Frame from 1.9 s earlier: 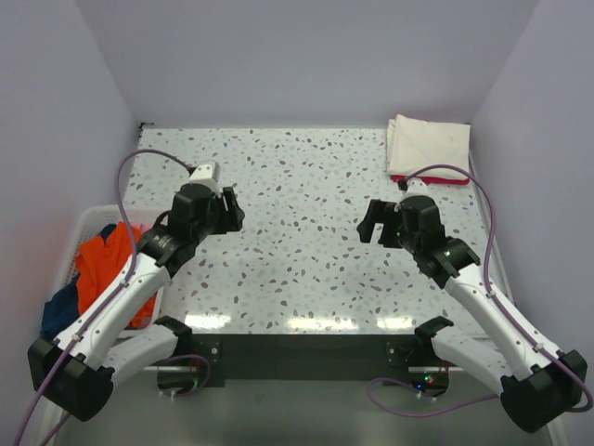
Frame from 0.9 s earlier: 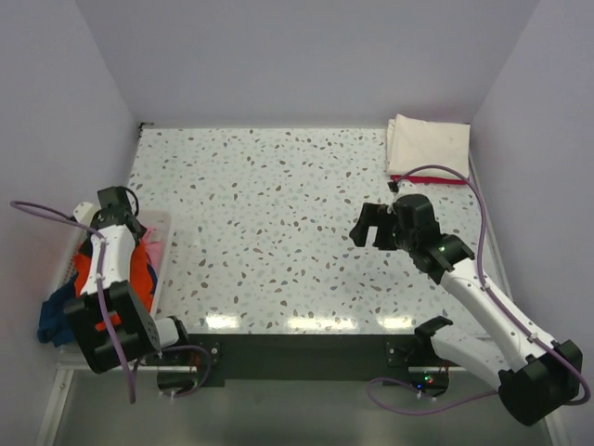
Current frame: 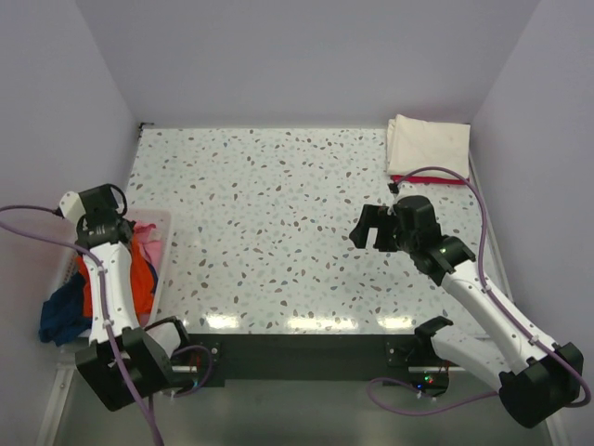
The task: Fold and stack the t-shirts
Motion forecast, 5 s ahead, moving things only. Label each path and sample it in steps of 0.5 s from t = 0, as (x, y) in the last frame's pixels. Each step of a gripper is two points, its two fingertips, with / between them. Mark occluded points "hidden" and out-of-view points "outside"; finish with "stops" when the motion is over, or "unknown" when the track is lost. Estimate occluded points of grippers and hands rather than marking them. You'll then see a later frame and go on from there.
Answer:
orange t-shirt: (116, 276) (153, 235) (189, 195) (283, 186) (326, 223) (329, 224) (330, 224) (332, 224) (332, 221) (343, 227) (355, 233)
robot's left gripper: (120, 236)/(120, 236) (107, 193)/(107, 193) (142, 125)/(142, 125) (273, 138)/(275, 138) (288, 178)/(301, 177) (223, 205)/(234, 201) (225, 204)/(236, 200) (233, 212)/(242, 209) (272, 236)/(281, 235) (294, 261)/(307, 262) (315, 262)/(330, 264)
robot's right gripper: (350, 235)/(380, 236) (350, 236)/(379, 237) (349, 236)/(378, 237) (354, 236)/(383, 237) (344, 239)/(370, 238) (289, 254)/(308, 245) (284, 250)/(294, 244) (298, 244)/(298, 244) (376, 201)/(376, 201) (403, 222)/(403, 222) (403, 224)/(403, 224)

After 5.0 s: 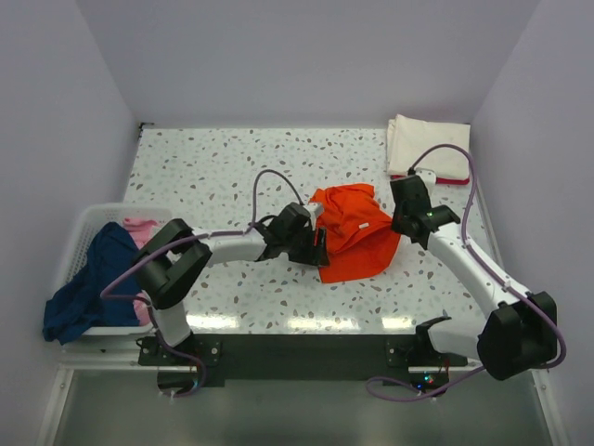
orange t-shirt: (355, 233) (355, 233) (322, 197) (255, 156) (283, 193) (309, 217) stops
robot's left gripper: (313, 261)/(328, 264) (336, 272)/(336, 272) (289, 170)/(289, 170) (203, 60)/(203, 60) (346, 202)/(346, 202) (342, 225)/(355, 226) (218, 224)/(229, 218) (210, 241)/(218, 236) (214, 237)/(222, 232) (218, 237)/(221, 236) (220, 225)/(220, 225)
robot's right gripper: (403, 224)/(403, 224) (403, 223)/(403, 223) (370, 143)/(370, 144) (317, 76)/(317, 76) (385, 144)/(388, 147) (381, 192)/(398, 202) (380, 239)/(396, 248) (381, 245)/(398, 254) (382, 247)/(399, 255) (385, 251)/(402, 260) (389, 259)/(407, 269)

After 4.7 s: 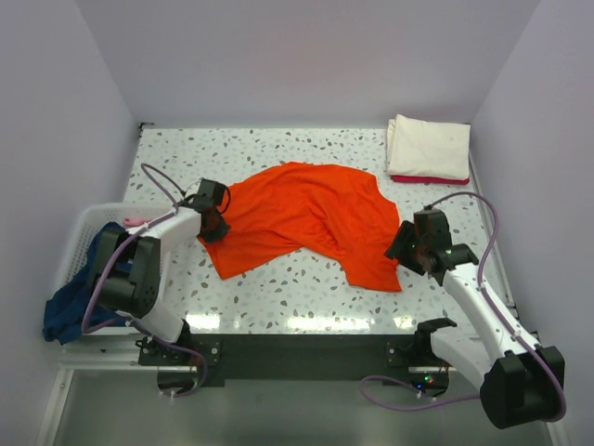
orange t-shirt: (309, 217) (309, 217) (309, 218) (308, 221) (305, 226) (304, 229) (304, 230) (304, 230) (306, 227) (310, 224) (314, 212)
robot's left gripper: (220, 236)/(220, 236) (219, 220)/(219, 220) (222, 223)/(222, 223) (236, 245)/(236, 245) (261, 298)/(261, 298) (257, 310)/(264, 310) (253, 307)/(263, 308) (257, 313)/(267, 314) (263, 312)/(269, 313) (265, 305)/(265, 305) (235, 224)/(235, 224)
robot's right gripper: (386, 253)/(403, 262) (391, 266)/(407, 276) (388, 274)/(398, 281) (396, 256)/(396, 256) (421, 243)/(421, 243) (428, 246)/(428, 246) (426, 248)/(426, 248) (424, 250)/(424, 250) (423, 251)/(423, 251) (422, 251)/(422, 251) (419, 226)/(419, 226)

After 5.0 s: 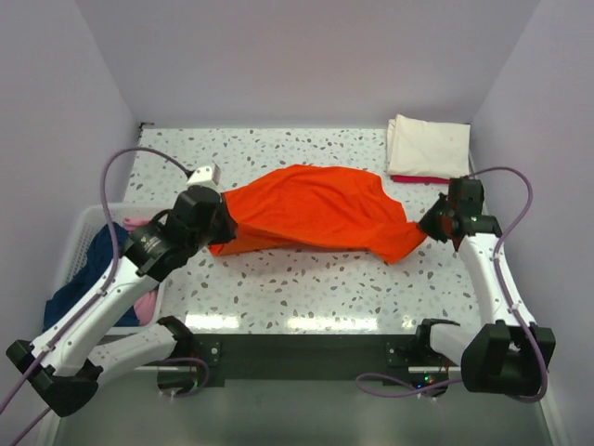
orange t-shirt: (314, 212) (302, 159) (304, 169) (297, 141) (292, 93) (301, 119) (301, 183) (305, 197) (305, 200) (305, 200) (306, 204)
robot's left gripper: (235, 224)/(235, 224) (180, 127)/(180, 127) (110, 91)/(110, 91) (191, 47)/(191, 47) (164, 16)/(164, 16) (182, 114)/(182, 114) (200, 227)/(200, 227) (194, 245)/(194, 245) (195, 247)/(195, 247) stops
robot's right gripper: (419, 226)/(419, 226) (440, 102)/(440, 102) (494, 58)/(494, 58) (431, 32)/(431, 32) (421, 16)/(421, 16) (405, 128)/(405, 128) (393, 244)/(393, 244) (397, 265)/(397, 265) (397, 243)/(407, 252) (398, 230)/(400, 231) (404, 248)/(405, 249)

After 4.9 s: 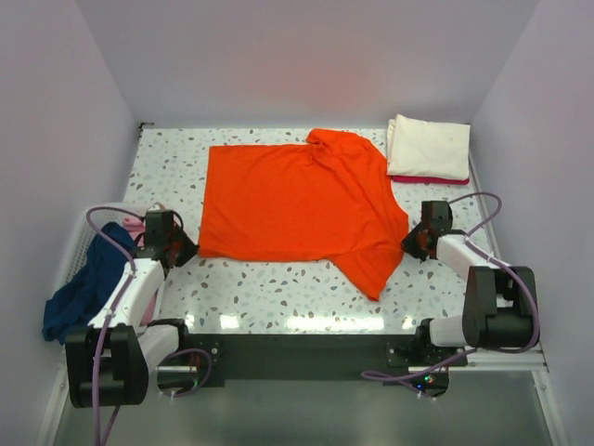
robot's left gripper: (196, 251)/(196, 251) (196, 251)/(196, 251) (195, 252)/(195, 252) (192, 255)/(197, 250) (196, 261)/(201, 257) (196, 261)/(200, 257) (195, 261)/(202, 255) (197, 264)/(206, 258) (198, 263)/(207, 258) (196, 267)/(205, 263) (201, 265)/(201, 265)
robot's right gripper: (404, 248)/(404, 248) (398, 248)/(412, 260) (381, 280)/(395, 288) (381, 293)/(382, 293) (383, 272)/(384, 273) (385, 263)/(386, 264) (385, 261)/(386, 261) stops

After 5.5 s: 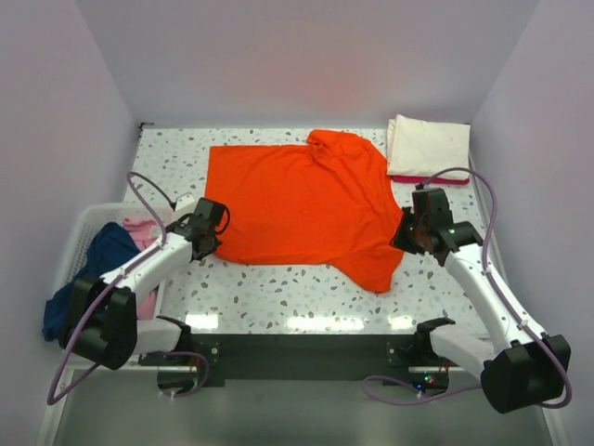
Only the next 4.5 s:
robot's right gripper: (391, 242)/(392, 243) (391, 267)/(400, 271) (391, 264)/(394, 265) (408, 239)/(409, 239) (404, 243)/(414, 247) (371, 274)/(381, 275) (371, 279)/(379, 279) (369, 258)/(369, 258) (362, 266)/(362, 266) (366, 275)/(383, 276)

